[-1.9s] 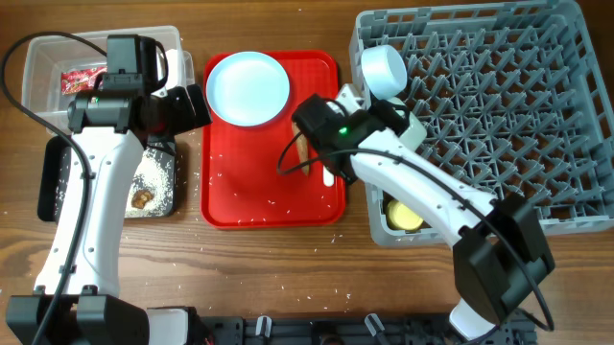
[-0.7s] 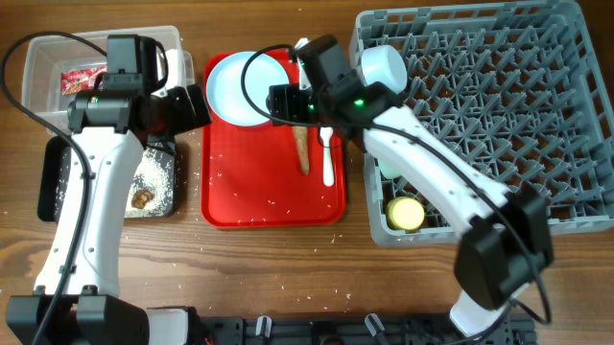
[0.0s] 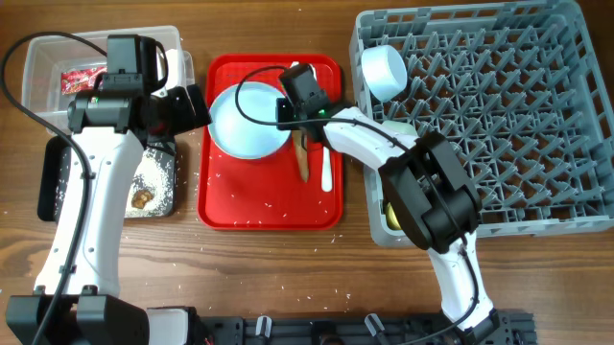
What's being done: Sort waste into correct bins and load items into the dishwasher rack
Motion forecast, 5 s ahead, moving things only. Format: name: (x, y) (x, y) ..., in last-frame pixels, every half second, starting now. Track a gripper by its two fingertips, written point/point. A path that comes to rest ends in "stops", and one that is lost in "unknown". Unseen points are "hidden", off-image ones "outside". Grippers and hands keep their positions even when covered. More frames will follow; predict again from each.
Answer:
light blue plate: (249, 120) (276, 86) (359, 29) (410, 53) (434, 62) (441, 60) stops
brownish carrot: (301, 152) (301, 152) (301, 152) (301, 152) (301, 152) (301, 152) (301, 152) (301, 152) (297, 153) (290, 154) (279, 159)
robot's right gripper: (288, 109)/(289, 109) (320, 74)/(320, 74) (435, 14)/(436, 14) (480, 19)/(480, 19) (427, 49)/(472, 18) (303, 109)/(338, 102) (308, 142)/(331, 143) (313, 137)/(332, 139) (318, 134)/(332, 136) (307, 133)/(329, 136) (316, 136)/(317, 136)

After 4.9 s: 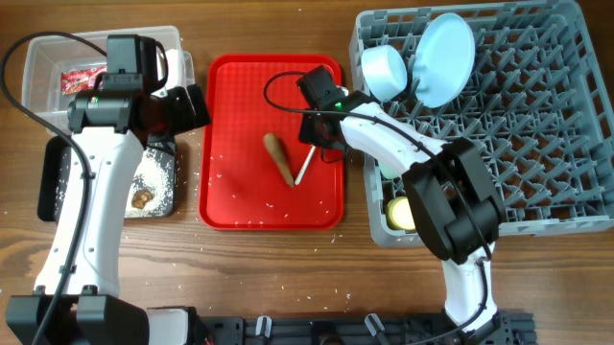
white plastic spoon: (310, 155) (364, 140) (435, 143) (460, 155) (455, 159) stops
brownish carrot: (279, 159) (279, 159) (279, 159) (279, 159) (279, 159) (279, 159) (247, 142) (149, 167) (130, 172) stops
robot's left gripper: (153, 125)/(202, 110) (153, 125)/(202, 110) (153, 125)/(202, 110) (153, 125)/(202, 110) (194, 126)/(230, 115) (268, 149)/(290, 143) (261, 143)/(267, 141) (99, 168)/(101, 161) (95, 194)/(101, 147) (82, 184)/(87, 135) (82, 184)/(87, 135)
robot's right gripper: (316, 136)/(317, 136) (327, 106)/(329, 106) (508, 113)/(510, 114) (472, 113)/(499, 141) (468, 88)/(514, 115) (464, 98)/(509, 126) (467, 98)/(513, 126) (468, 98)/(515, 126) (469, 93)/(517, 118) (456, 112)/(512, 114) (449, 164)/(505, 162)

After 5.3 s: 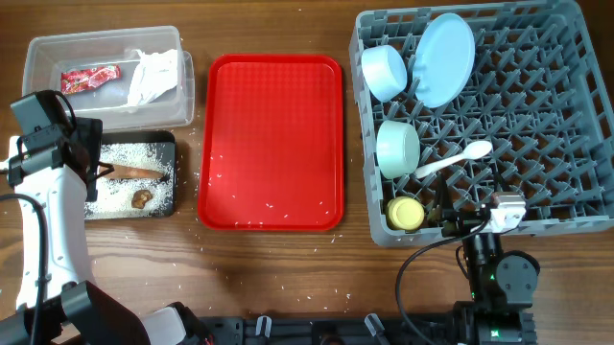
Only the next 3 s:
robot's left gripper: (82, 184)/(87, 135) (82, 184)/(87, 135) (110, 175)/(141, 134) (150, 173)/(201, 174) (163, 183)/(210, 182) stops

